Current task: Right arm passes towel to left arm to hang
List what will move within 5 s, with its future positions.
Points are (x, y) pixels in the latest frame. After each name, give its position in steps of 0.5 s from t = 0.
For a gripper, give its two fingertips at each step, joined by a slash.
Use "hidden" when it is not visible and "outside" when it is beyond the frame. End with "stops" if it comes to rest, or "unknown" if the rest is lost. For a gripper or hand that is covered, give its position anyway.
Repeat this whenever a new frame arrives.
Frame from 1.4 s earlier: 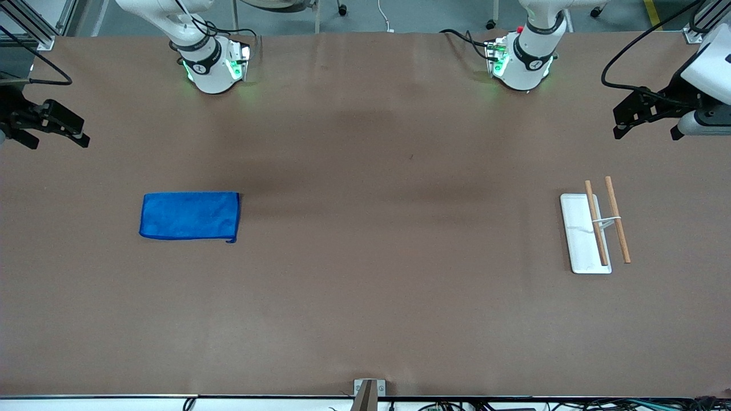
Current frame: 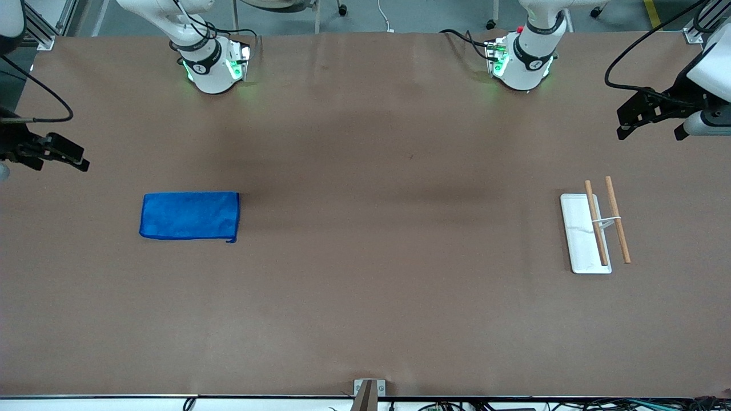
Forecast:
blue towel: (190, 216) (190, 216) (190, 216) (190, 216) (190, 216) (190, 216) (193, 217) (195, 217) (181, 212) (206, 212) (261, 203)
robot's left gripper: (620, 137)/(673, 138) (616, 139)/(668, 140) (613, 143)/(664, 144) (613, 143)/(664, 145) (612, 143)/(664, 145) (612, 143)/(664, 145) (613, 143)/(664, 145) (613, 143)/(664, 145) (606, 143)/(656, 146) (555, 155)/(593, 164) (494, 156)/(513, 175)
robot's right gripper: (44, 167)/(86, 168) (66, 188)/(102, 189) (92, 206)/(121, 205) (123, 221)/(149, 219) (166, 222)/(192, 221) (168, 220)/(194, 219) (179, 222)/(189, 222) (183, 219)/(186, 219) (173, 213)/(176, 213) (191, 214)/(194, 215) (247, 205)/(250, 205)

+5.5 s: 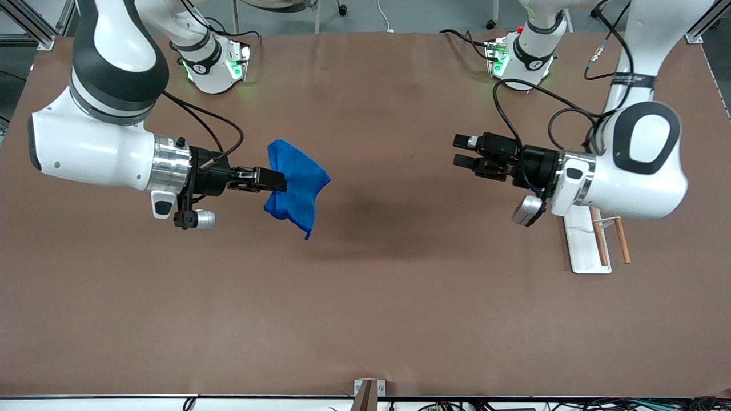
blue towel: (296, 185) (326, 163) (357, 140) (380, 124) (385, 122) (389, 120) (389, 140) (395, 188) (418, 220) (455, 222) (497, 227)
robot's left gripper: (451, 139)/(451, 157) (426, 146)/(413, 159) (401, 142)/(384, 152) (400, 151)/(384, 159) (397, 157)/(381, 166) (396, 161)/(389, 164) (394, 164)/(393, 165) (392, 194)/(391, 194) (410, 201)/(411, 202) (470, 220)/(471, 220) (515, 222)/(516, 221)
robot's right gripper: (290, 185)/(293, 185) (326, 156)/(328, 155) (374, 132)/(376, 131) (384, 121)/(385, 119) (393, 118)/(395, 116) (393, 118)/(395, 116) (391, 123)/(392, 121) (340, 170)/(353, 162) (231, 210)/(251, 207) (136, 224)/(172, 225) (70, 222)/(107, 228)

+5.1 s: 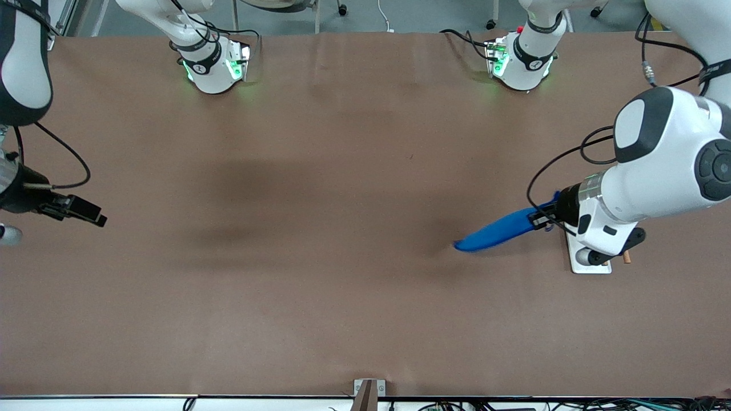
blue towel: (505, 228) (551, 218) (576, 231) (591, 228) (606, 224) (612, 223) (616, 225) (620, 227) (623, 228) (620, 228) (602, 228)
robot's left gripper: (528, 220)/(530, 219) (569, 208)/(571, 207) (610, 210)/(611, 209) (642, 213)/(644, 212) (662, 215)/(664, 215) (675, 221)/(677, 221) (676, 232)/(678, 232) (685, 238)/(688, 238) (690, 241)/(692, 241) (687, 243)/(693, 244) (680, 246)/(719, 249)
robot's right gripper: (65, 217)/(103, 222) (54, 174)/(92, 178) (34, 165)/(75, 169) (30, 157)/(73, 160) (35, 159)/(77, 161) stops

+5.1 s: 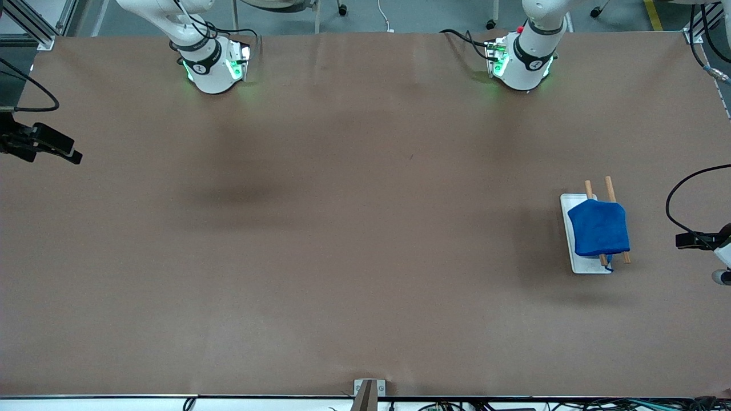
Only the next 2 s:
robot's left gripper: (682, 248)/(727, 252) (697, 232)/outside (694, 196)/outside (664, 172)/(720, 172) (622, 137)/(674, 138)

